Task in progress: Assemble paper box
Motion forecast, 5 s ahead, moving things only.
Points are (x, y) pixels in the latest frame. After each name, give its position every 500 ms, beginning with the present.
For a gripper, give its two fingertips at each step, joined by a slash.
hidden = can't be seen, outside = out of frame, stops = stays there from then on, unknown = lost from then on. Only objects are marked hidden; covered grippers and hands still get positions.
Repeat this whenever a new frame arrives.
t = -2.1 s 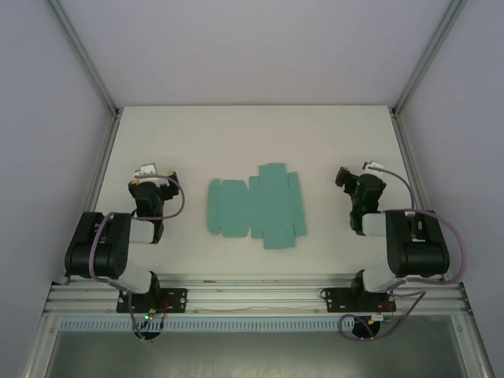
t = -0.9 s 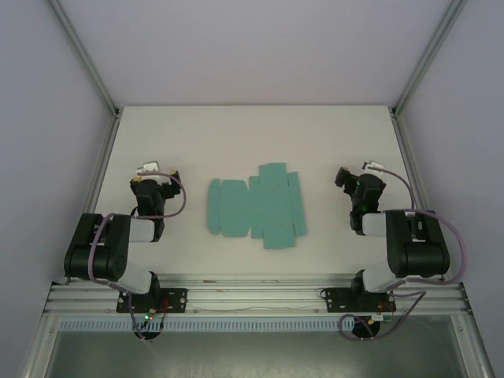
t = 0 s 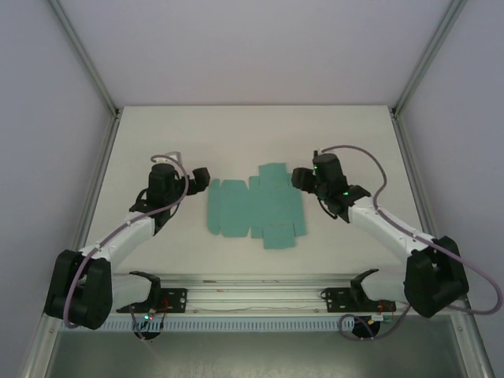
teal paper box: (258, 206) (258, 205) (258, 204) (258, 201) (257, 192) (252, 178) (249, 167) (251, 169) (258, 182) (253, 193) (245, 202)
robot's left gripper: (181, 173)/(206, 170) (198, 189)/(220, 187) (208, 196)/(227, 194) (224, 194)/(230, 192) (227, 187)/(227, 187) (215, 169)/(215, 169) (211, 166)/(212, 166) (211, 166)/(211, 166) (184, 187)/(205, 180) (191, 189)/(211, 182) (198, 184)/(217, 178)
robot's right gripper: (293, 174)/(309, 172) (284, 196)/(291, 196) (285, 198)/(291, 199) (285, 196)/(290, 196) (285, 192)/(295, 193) (292, 172)/(312, 170) (289, 178)/(296, 175) (290, 178)/(290, 178) (291, 185)/(291, 185) (283, 180)/(283, 180) (265, 173)/(265, 173)

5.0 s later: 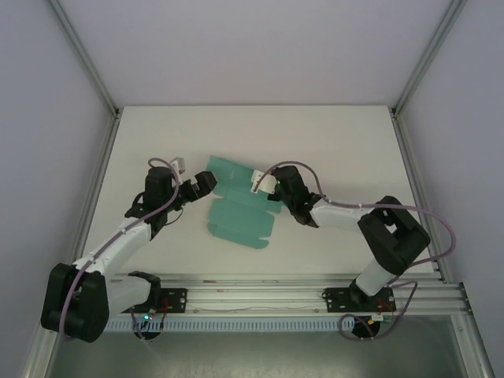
robot's left gripper: (198, 185)/(217, 178) (210, 164)/(225, 156) (217, 165)/(224, 161) (223, 179)/(230, 176) (228, 179)/(240, 175) (224, 181)/(239, 175) (183, 194)/(206, 186) (182, 205)/(206, 198) (198, 197)/(218, 194) (210, 198)/(230, 198) (202, 190)/(227, 190)

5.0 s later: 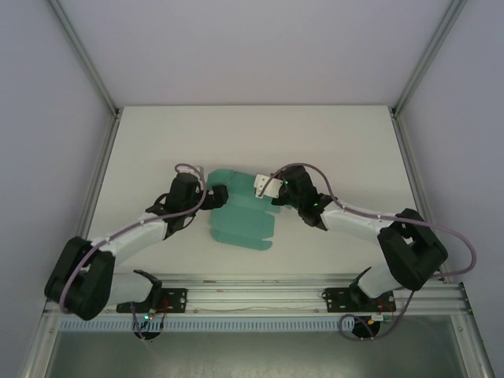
teal paper box: (243, 206) (248, 205) (251, 197) (252, 197) (252, 197) (253, 197) (252, 197) (251, 195) stops
robot's left gripper: (202, 190)/(226, 190) (181, 188)/(207, 184) (163, 174)/(188, 164) (179, 173)/(201, 167) (205, 177)/(219, 176) (217, 185)/(231, 188) (227, 180)/(236, 183) (233, 174)/(233, 174) (231, 173)/(231, 173) (227, 174)/(227, 175) (227, 177)/(228, 177)
robot's right gripper: (265, 178)/(265, 178) (260, 174)/(260, 174) (256, 168)/(256, 168) (255, 168)/(255, 168) (255, 169)/(255, 169) (257, 170)/(257, 170) (257, 172)/(257, 172) (258, 171)/(258, 170) (257, 172)/(257, 172) (260, 178)/(260, 164) (275, 165)/(296, 142)

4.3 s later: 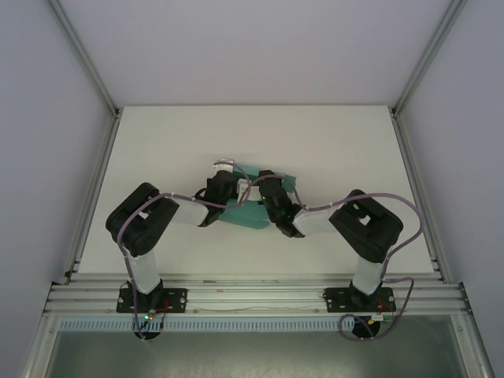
robot's left gripper: (231, 174)/(232, 174) (227, 176)/(227, 176) (227, 178)/(228, 178) (228, 178)/(229, 178) (229, 177)/(230, 178) (226, 173)/(226, 174) (222, 176)/(223, 176) stops
robot's right gripper: (257, 173)/(257, 171) (266, 175)/(278, 150) (276, 167)/(299, 147) (269, 179)/(288, 160) (255, 174)/(279, 159) (282, 172)/(311, 166) (283, 185)/(311, 179) (276, 179)/(303, 172) (278, 188)/(304, 181) (256, 180)/(280, 168) (268, 185)/(294, 173)

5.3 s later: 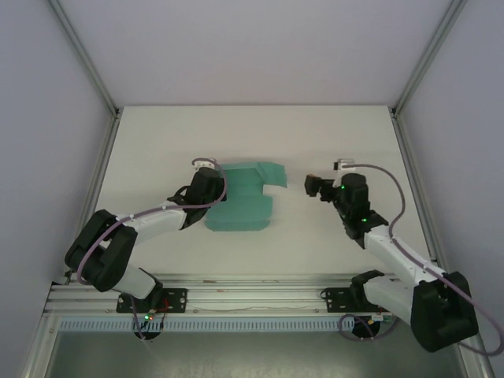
teal paper box: (241, 195) (240, 198) (240, 201) (239, 203) (241, 202) (247, 200) (255, 197) (261, 195) (257, 197) (247, 207) (238, 219)
robot's left gripper: (221, 180)/(221, 180) (224, 181)/(225, 181) (224, 180)/(225, 180) (224, 182)/(225, 183) (224, 186)/(225, 186) (226, 187)/(226, 187) (232, 185)/(232, 186) (238, 185)/(239, 185) (235, 185)/(236, 186) (234, 182)/(235, 182) (245, 189)/(245, 189)
robot's right gripper: (305, 179)/(332, 171) (289, 180)/(301, 170) (276, 197)/(281, 184) (261, 197)/(267, 180) (251, 195)/(259, 184) (260, 179)/(261, 179) (267, 176)/(268, 176) (273, 176)/(274, 176) (265, 178)/(279, 175) (262, 176)/(288, 167) (304, 178)/(333, 179)

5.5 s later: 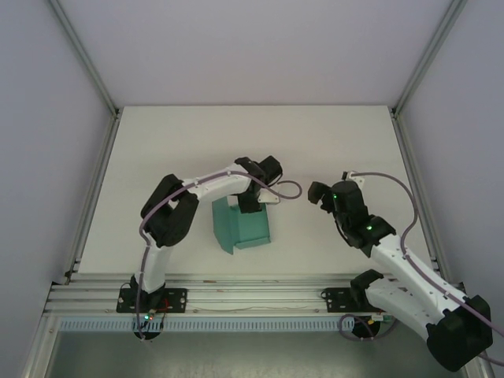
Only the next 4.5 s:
teal paper box: (240, 222) (244, 219) (247, 216) (249, 217) (250, 217) (250, 217) (245, 208) (242, 191) (255, 186) (263, 183)
robot's left gripper: (250, 205)/(250, 205) (248, 198)/(248, 199) (249, 195)/(249, 200) (252, 177)/(256, 203) (251, 143)/(267, 170) (168, 165)/(197, 164) (162, 186)/(190, 180) (164, 185)/(192, 178) stops
robot's right gripper: (311, 188)/(339, 191) (310, 189)/(337, 192) (310, 188)/(337, 190) (310, 188)/(337, 189) (299, 189)/(326, 183) (255, 201)/(259, 179) (245, 200)/(247, 188) (257, 195)/(259, 192) (276, 203)/(276, 203) (280, 203)/(281, 203)

